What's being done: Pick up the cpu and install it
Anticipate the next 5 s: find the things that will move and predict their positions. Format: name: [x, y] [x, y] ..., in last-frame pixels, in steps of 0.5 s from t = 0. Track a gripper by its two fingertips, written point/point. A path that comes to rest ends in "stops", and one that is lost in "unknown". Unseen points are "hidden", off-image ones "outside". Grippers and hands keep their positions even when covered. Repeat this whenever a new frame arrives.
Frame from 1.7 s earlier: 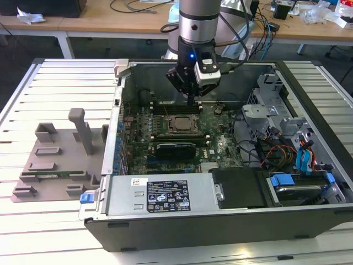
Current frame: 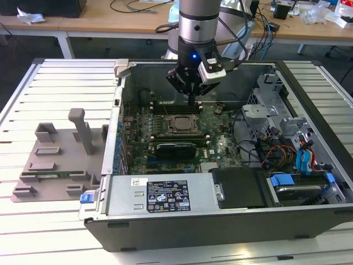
gripper: [191, 105]/[191, 105] [191, 105]/[191, 105] [191, 105]/[191, 105] [191, 105]/[191, 105] [191, 105]/[191, 105] [192, 105]/[191, 105] [192, 105]/[191, 105] [190, 105]/[190, 105] [186, 104]/[185, 104] [180, 104]/[180, 104] [176, 104]/[176, 104]

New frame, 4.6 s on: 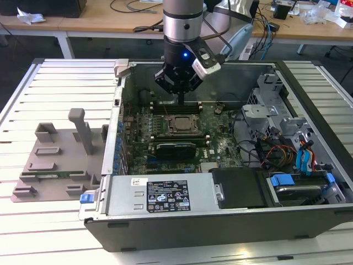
gripper: [179, 104]/[179, 104] [175, 104]/[175, 104] [171, 104]/[170, 104] [167, 104]/[167, 104] [164, 104]/[164, 104] [160, 104]/[159, 104] [157, 105]/[157, 105] [155, 105]/[155, 105] [153, 105]/[153, 105] [152, 102]/[151, 102] [154, 100]/[154, 100]

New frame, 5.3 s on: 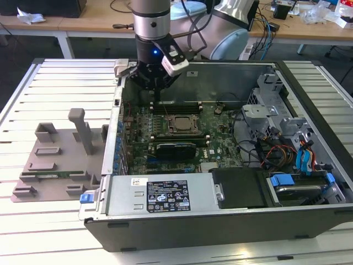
thin metal CPU socket lever: [165, 108] [170, 109] [175, 110] [179, 110] [179, 110] [179, 110] [179, 110] [179, 110] [180, 114] stops
gripper: [158, 100]/[157, 100] [167, 101]/[167, 101] [174, 101]/[174, 101] [175, 104]/[174, 104] [175, 105]/[174, 106] [174, 106]/[174, 106] [174, 106]/[174, 106] [176, 107]/[176, 107] [178, 108]/[178, 108] [187, 114]/[187, 114] [188, 115]/[187, 115]

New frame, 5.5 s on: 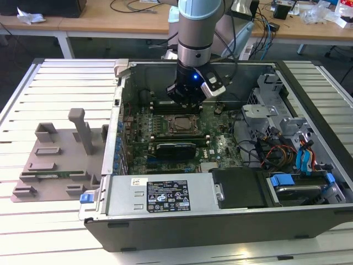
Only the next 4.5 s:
gripper: [188, 112]/[188, 112] [189, 117]/[188, 117] [190, 123]/[190, 123] [191, 118]/[191, 118] [191, 115]/[191, 115] [191, 115]/[191, 115] [191, 115]/[191, 115] [192, 119]/[192, 119] [192, 123]/[192, 123] [191, 127]/[191, 127]

